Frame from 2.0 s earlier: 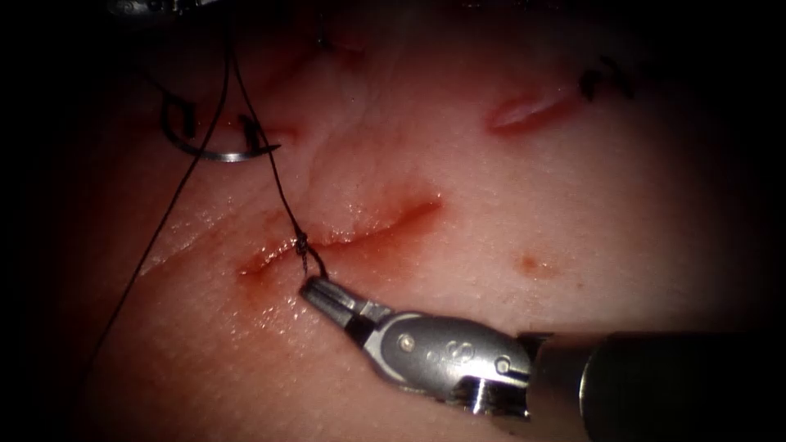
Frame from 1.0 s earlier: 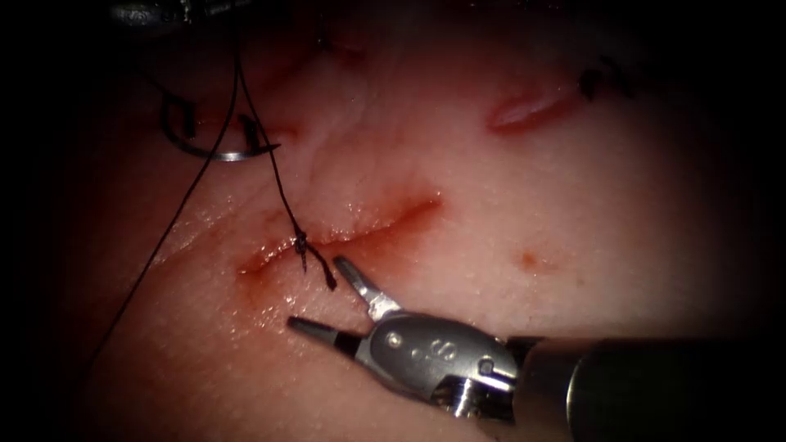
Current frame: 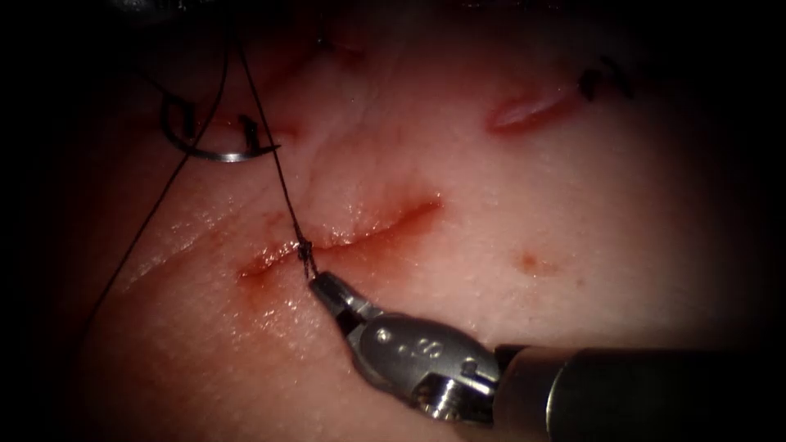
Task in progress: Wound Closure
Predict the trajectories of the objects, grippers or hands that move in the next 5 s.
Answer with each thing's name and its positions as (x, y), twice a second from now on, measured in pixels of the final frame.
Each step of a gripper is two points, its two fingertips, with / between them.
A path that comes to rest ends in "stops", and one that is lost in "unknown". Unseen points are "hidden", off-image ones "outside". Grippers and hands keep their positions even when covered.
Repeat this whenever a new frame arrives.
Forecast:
long black suture thread: (203, 147) (203, 147) (206, 159) (207, 170) (190, 171) (167, 166) (140, 153) (136, 153) (132, 153) (136, 160) (169, 194)
right gripper: (311, 284)/(321, 274) (305, 291)/(316, 281) (290, 326)/(325, 280) (290, 347)/(327, 273) (261, 277)/(296, 205) (244, 235)/(278, 165) (243, 233)/(276, 164) (227, 230)/(259, 163) (212, 228)/(243, 162) (226, 220)/(255, 155) (353, 192)/(384, 127)

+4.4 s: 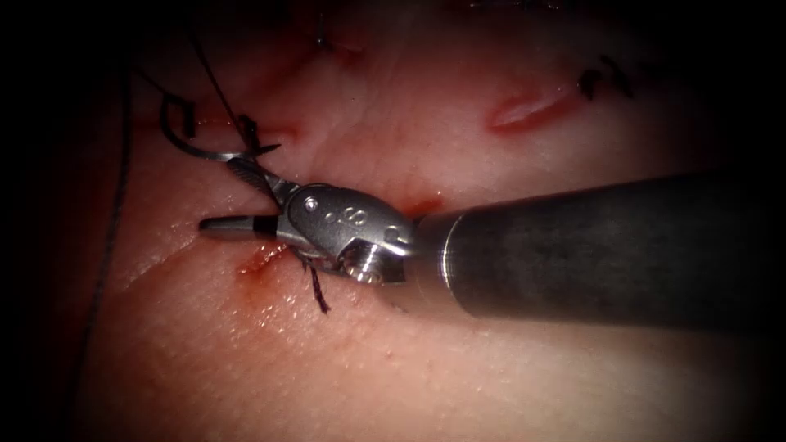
long black suture thread: (129, 153) (163, 187) (196, 221) (270, 298) (397, 424) (501, 398) (615, 334) (608, 328) stops
short black suture tail: (317, 287) (318, 287) (319, 286) (319, 286) (319, 286) (319, 286) (319, 286) (319, 286) (319, 286) (315, 283) (302, 265)
left gripper: outside outside outside (338, 197)/(340, 222) (463, 390)/(461, 407) (408, 356)/(404, 432) (308, 222)/(309, 386) (297, 209)/(309, 307) (315, 231)/(328, 309) (327, 250)/(337, 305) (313, 257)/(315, 271)
right gripper: (200, 226)/(230, 161) (327, 198)/(359, 133) (454, 170)/(487, 104) (544, 145)/(578, 80) (519, 134)/(551, 73) (488, 154)/(516, 88) (464, 172)/(485, 95) (426, 149)/(442, 61) (405, 139)/(413, 45) (391, 157)/(393, 61) (391, 221)/(388, 134)

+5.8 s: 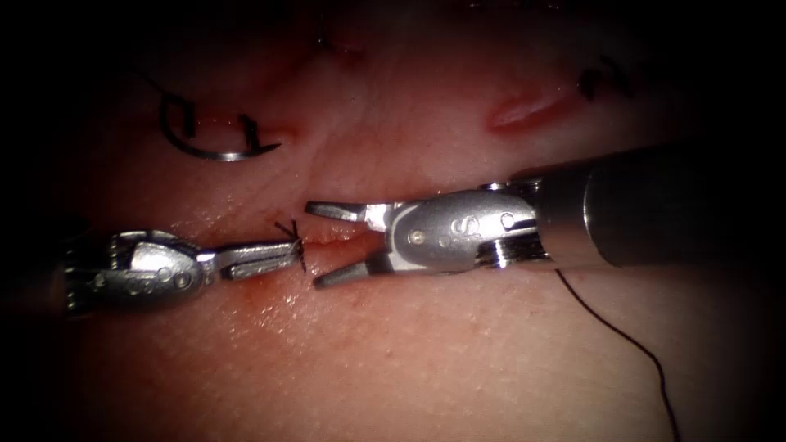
long black suture thread: (614, 328) (599, 331) (599, 331) (599, 331) (599, 331) (599, 331) (599, 331) (597, 329) stops
short black suture tail: (285, 254) (286, 273) (285, 277) (284, 276) (284, 287) (270, 285) (168, 190) (160, 225) (119, 244) (137, 177) (168, 208)
left gripper: (296, 247)/(297, 259) (298, 266)/(298, 281) (295, 273)/(295, 286) (295, 271)/(295, 286) (298, 282)/(297, 296) (282, 280)/(282, 293) (192, 190)/(194, 204) (167, 221)/(173, 270) (120, 232)/(126, 300) (142, 164)/(157, 254) (173, 201)/(183, 293)
right gripper: (314, 284)/(306, 207) (273, 292)/(263, 217) (246, 301)/(235, 226) (224, 307)/(210, 233) (217, 303)/(199, 246) (206, 316)/(194, 239) (340, 303)/(339, 222) (413, 316)/(416, 236) (411, 318)/(415, 237) (413, 323)/(418, 243) (403, 329)/(407, 250)

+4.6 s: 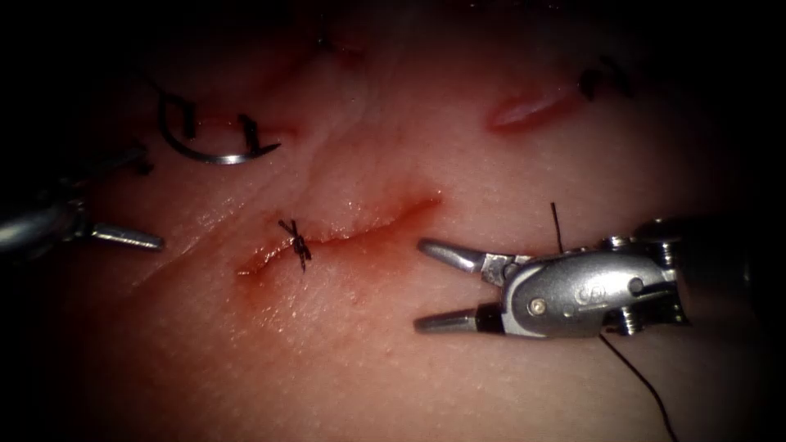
short black suture tail: (140, 163) (176, 220) (131, 230) (127, 246) (172, 196) (187, 214) (196, 253) (174, 252) (181, 254) (175, 257) (168, 263)
left gripper: (146, 150)/(163, 244) (179, 214)/(188, 306) (128, 224)/(125, 308) (120, 241)/(109, 326) (162, 186)/(160, 284) (182, 206)/(184, 293) (196, 246)/(195, 322) (170, 242)/(174, 319) (178, 244)/(184, 321) (176, 247)/(183, 323) (171, 252)/(177, 332)
right gripper: (414, 324)/(419, 244) (400, 330)/(404, 252) (397, 329)/(401, 251) (397, 331)/(403, 252) (394, 339)/(400, 259) (388, 333)/(391, 287) (365, 322)/(366, 308) (278, 304)/(280, 289) (207, 281)/(208, 268) (178, 273)/(179, 261) (170, 275)/(170, 263)

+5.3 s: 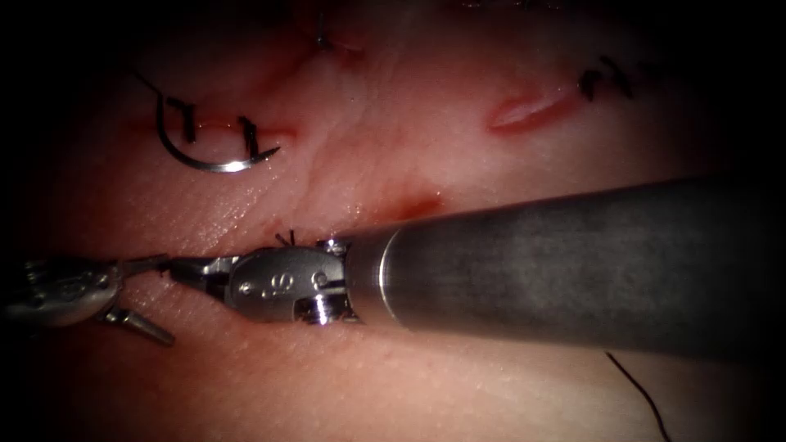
curved suture needle: (205, 150) (205, 151) (207, 152) (208, 149) (208, 149) (203, 152) (193, 160) (250, 119) (306, 176) (340, 216) (340, 241)
long black suture thread: (602, 331) (602, 331) (602, 331) (603, 331) (607, 331) (613, 330) (630, 327) stops
short black suture tail: (167, 268) (170, 266) (170, 263) (165, 252) (163, 248) (163, 247) (163, 247) (163, 247) hidden hidden hidden
left gripper: (167, 259)/(172, 341) (132, 251)/(140, 348) (80, 235)/(102, 348) (157, 182)/(178, 290) (232, 132)/(243, 223) (228, 137)/(236, 202) (216, 163)/(226, 190) (288, 139)/(290, 158) (345, 209)/(341, 231) (378, 264)/(373, 286) (377, 295)/(372, 317)
right gripper: (168, 273)/(168, 262) (173, 275)/(174, 263) (246, 324)/(248, 299) (364, 380)/(364, 301) (421, 402)/(418, 317) (451, 411)/(448, 325) (491, 414)/(488, 326) (514, 369)/(514, 274) (517, 283)/(507, 188) (472, 227)/(450, 160) (345, 226)/(335, 168)

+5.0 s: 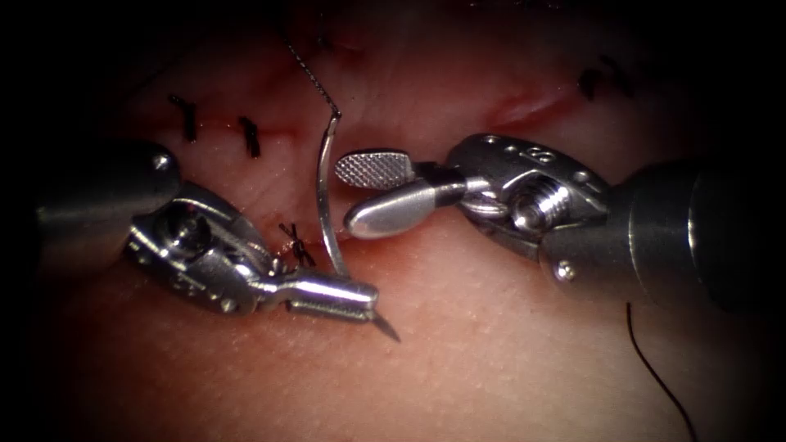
curved suture needle: (340, 241) (336, 243) (340, 252) (353, 238) (368, 217) (381, 188) (378, 151) (371, 155) (366, 177) (362, 204) (359, 225)
left gripper: (377, 295)/(372, 317) (376, 306)/(370, 328) (380, 317)/(374, 340) (367, 293)/(360, 334) (349, 261)/(342, 323) (340, 232)/(336, 295) (361, 239)/(364, 251) (375, 272)/(376, 280) (380, 288)/(381, 297) (376, 290)/(377, 300) (372, 291)/(373, 302)
right gripper: (345, 226)/(335, 168) (323, 238)/(313, 177) (313, 253)/(296, 193) (321, 228)/(306, 181) (333, 194)/(323, 161) (344, 154)/(338, 131) (345, 115)/(341, 89) (336, 129)/(335, 102) (333, 159)/(331, 135) (331, 186)/(328, 162) (329, 207)/(327, 184)

